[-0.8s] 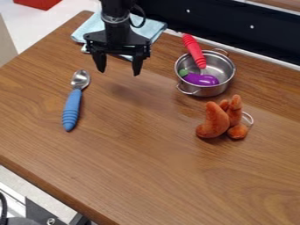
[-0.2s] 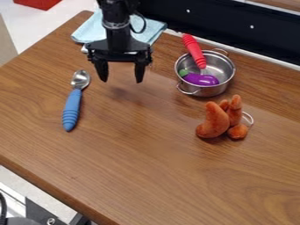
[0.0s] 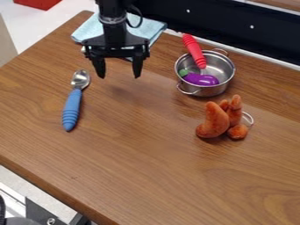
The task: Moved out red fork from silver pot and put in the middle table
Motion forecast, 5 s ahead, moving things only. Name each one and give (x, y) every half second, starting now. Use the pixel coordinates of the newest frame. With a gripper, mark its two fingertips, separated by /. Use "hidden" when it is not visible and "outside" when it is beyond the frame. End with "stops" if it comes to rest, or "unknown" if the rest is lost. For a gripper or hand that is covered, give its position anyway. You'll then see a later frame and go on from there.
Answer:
red-handled fork: (198, 58) (198, 58) (198, 58) (198, 58) (198, 58) (198, 58) (199, 54) (201, 50) (202, 45) (193, 48) (162, 68)
purple toy eggplant: (200, 79) (200, 79) (200, 79) (200, 79) (200, 79) (201, 79) (201, 81) (200, 83) (199, 84) (202, 84) (205, 83)
black robot gripper: (102, 78)/(137, 78) (133, 51)/(168, 44) (167, 50)/(199, 41) (187, 60)/(217, 49) (189, 65)/(218, 55) (190, 71)/(217, 61) (192, 68)/(216, 60) (195, 63)/(214, 57) (198, 57)/(212, 53) (189, 62)/(201, 58) (155, 83)/(168, 82)

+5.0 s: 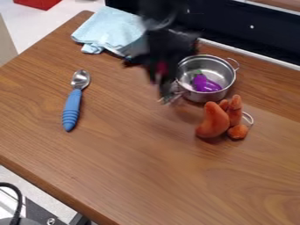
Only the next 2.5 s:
red-handled fork: (162, 68) (123, 110) (118, 139) (145, 147) (153, 146) (160, 146)
black robot gripper: (155, 83)/(168, 82) (116, 124)/(131, 124) (109, 152)/(124, 153) (133, 156)/(148, 162) (133, 148)/(158, 158) (133, 141)/(166, 155)

